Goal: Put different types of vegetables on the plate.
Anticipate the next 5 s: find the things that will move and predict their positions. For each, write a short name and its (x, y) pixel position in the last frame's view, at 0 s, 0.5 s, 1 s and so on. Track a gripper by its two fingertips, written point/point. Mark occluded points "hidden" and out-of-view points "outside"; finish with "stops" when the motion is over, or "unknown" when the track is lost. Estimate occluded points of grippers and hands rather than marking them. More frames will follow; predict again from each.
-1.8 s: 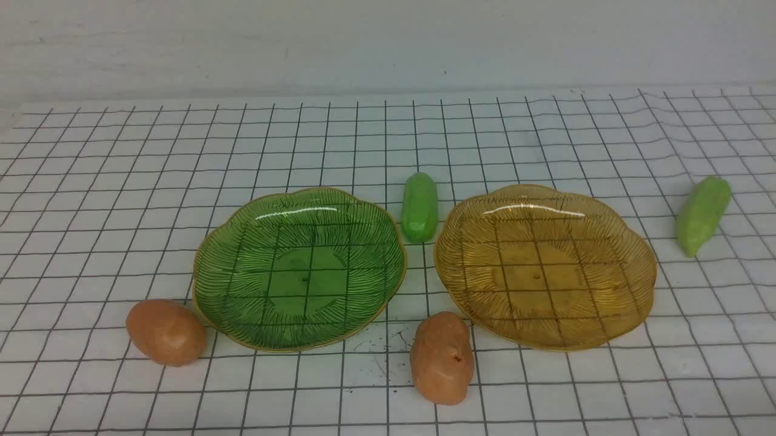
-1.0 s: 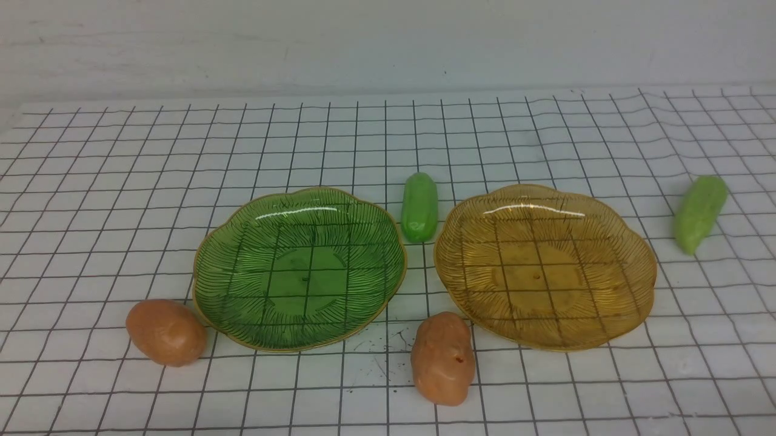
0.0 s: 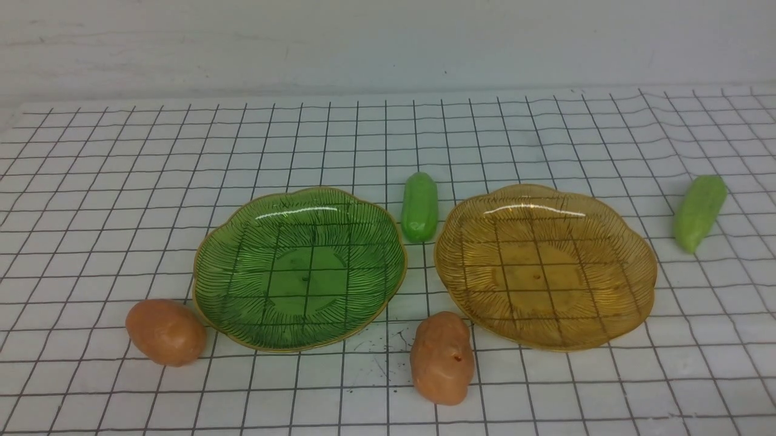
smooth brown potato: (166, 332) (166, 332) (166, 332) (166, 332) (166, 332) (172, 293) (226, 241) (272, 255) (285, 276) (291, 285) (291, 285)
lumpy brown potato: (443, 357) (443, 357) (443, 357) (443, 357) (443, 357) (443, 357) (443, 357) (443, 357) (443, 357) (441, 350) (395, 285)
robot's left gripper: outside (120, 379)/(120, 379) (84, 327)/(84, 327) (108, 297)/(132, 287) (125, 327)/(178, 301) (97, 309)/(140, 295) (245, 222)/(280, 216) (247, 238)/(297, 231) (256, 253)/(277, 252) (256, 287)/(256, 287) (229, 263)/(229, 263)
robot's right gripper: outside outside (771, 391)/(771, 391) (760, 407)/(760, 407) (758, 402)/(758, 402) (753, 397)/(753, 397) (630, 294)/(631, 294) (487, 313)/(512, 308) (430, 345)/(487, 342) (430, 376)/(473, 378) (364, 246)/(406, 252)

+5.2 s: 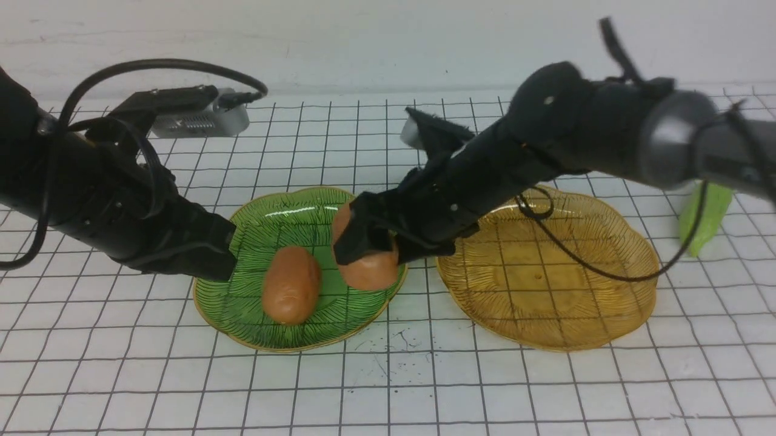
smooth brown potato: (291, 285) (270, 281) stops
lumpy brown potato: (365, 245) (339, 297) stops
small green cucumber: hidden hidden (420, 207) (420, 207) (420, 207) (421, 163) (487, 221) (506, 252) (506, 260) stops
pointed green cucumber: (704, 214) (704, 214) (704, 214) (704, 214) (704, 214) (704, 214) (704, 214) (704, 214) (704, 214) (692, 198) (677, 177)
robot's left gripper: (228, 270)/(228, 270) (227, 275)/(227, 275) (323, 169)/(323, 169) (390, 154)/(419, 157) (408, 196)/(444, 200) (408, 151)/(438, 154) (495, 213)/(526, 220) (491, 229)/(540, 237) (445, 131)/(445, 131) (356, 149)/(356, 149) (251, 128)/(251, 128)
robot's right gripper: (343, 254)/(383, 257) (338, 267)/(385, 267) (561, 101)/(563, 100) (735, 87)/(735, 87) (722, 113)/(722, 113) (769, 109)/(769, 109) (761, 123)/(761, 123) outside (717, 164)/(768, 182) (686, 201)/(726, 225) (663, 172)/(694, 186)

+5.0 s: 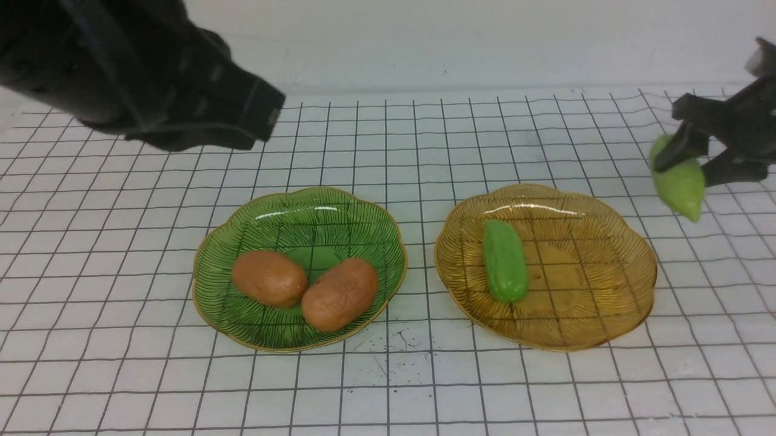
pointed green cucumber: (677, 177) (579, 237) (560, 277) stops
robot's left gripper: (251, 128)/(251, 128) (74, 243)/(74, 243) outside outside (14, 289)/(14, 289) (2, 303)/(2, 303) outside (28, 320)/(28, 320) (55, 435)/(55, 435) outside outside
robot's right gripper: (663, 172)/(694, 186) (552, 212)/(588, 217) (554, 159)/(583, 163) outside outside outside outside stops

